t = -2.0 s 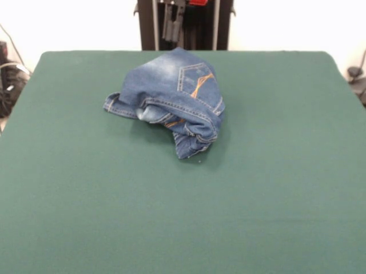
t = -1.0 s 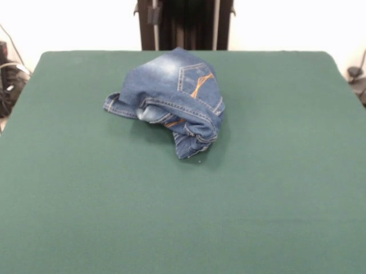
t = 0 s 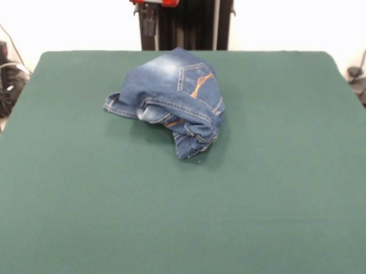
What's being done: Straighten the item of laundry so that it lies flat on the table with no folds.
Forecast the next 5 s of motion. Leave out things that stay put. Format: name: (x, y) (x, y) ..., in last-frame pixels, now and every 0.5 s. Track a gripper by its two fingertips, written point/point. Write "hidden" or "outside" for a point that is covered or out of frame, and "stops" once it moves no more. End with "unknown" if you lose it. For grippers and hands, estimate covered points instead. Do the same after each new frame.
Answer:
blue denim jeans: (173, 98) (173, 98) (174, 98) (175, 100) (176, 102) (174, 104) (178, 107) (188, 116) (192, 119) (213, 123) (230, 120)
gripper: (150, 36)/(150, 36) (154, 47)/(154, 47) (166, 58)/(147, 57) (173, 67)/(154, 66) (173, 77)/(155, 76) (152, 65)/(131, 63) (170, 75)/(148, 74) (195, 99)/(173, 100) (202, 115)/(180, 116) (239, 116)/(217, 119) (299, 102)/(275, 107)

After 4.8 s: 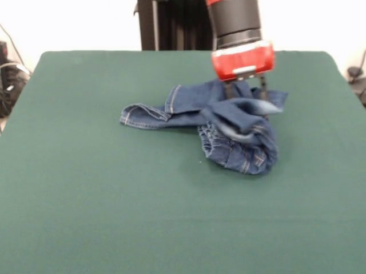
blue denim jeans: (221, 122) (244, 118) (249, 120) (252, 121) (252, 121) (252, 121) (252, 121) (252, 121) (252, 121) stops
gripper: (274, 109)/(251, 114) (321, 95)/(297, 102) (334, 81)/(310, 87) (343, 20)/(319, 23) (315, 9)/(292, 8) (265, 54)/(240, 51) (219, 92)/(196, 88) (193, 120)/(172, 116) (220, 130)/(199, 128) (246, 123)/(222, 121) (227, 132)/(204, 130)

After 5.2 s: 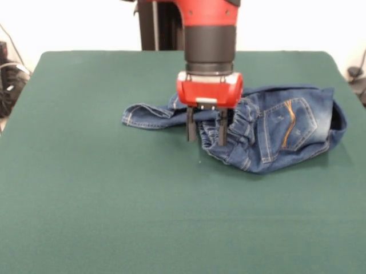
blue denim jeans: (254, 123) (254, 124) (254, 124) (257, 122) (257, 121) (255, 113) (230, 98) (181, 79) (157, 53) (158, 39) (149, 35)
gripper: (222, 148)/(200, 146) (233, 156)/(212, 154) (235, 153)/(214, 151) (229, 142)/(229, 142) (230, 140)/(230, 140) (228, 114)/(227, 114) (195, 71)/(195, 71) outside outside outside outside

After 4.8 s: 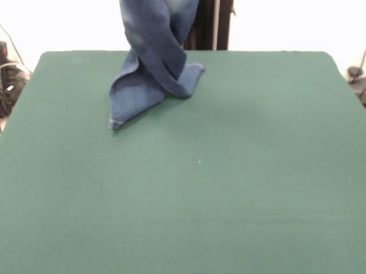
blue denim jeans: (154, 37) (142, 31) (105, 31) (84, 26) (57, 24) (11, 29) (35, 46) (51, 47) (64, 49) (60, 48) (49, 48)

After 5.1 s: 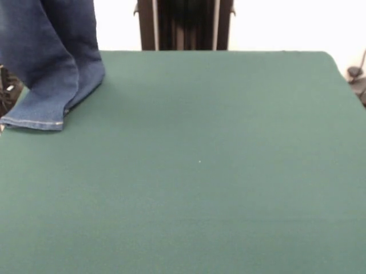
blue denim jeans: (47, 48) (40, 47) (40, 47) (42, 47) (34, 46) (30, 46) (29, 43) (27, 39) (19, 32) (15, 33) (13, 46)

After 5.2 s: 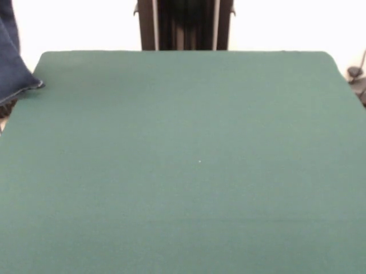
blue denim jeans: (9, 54) (6, 91) (6, 89) (5, 91) (10, 66) (13, 57) (18, 50) (30, 49) (48, 51) (63, 52) (69, 53)

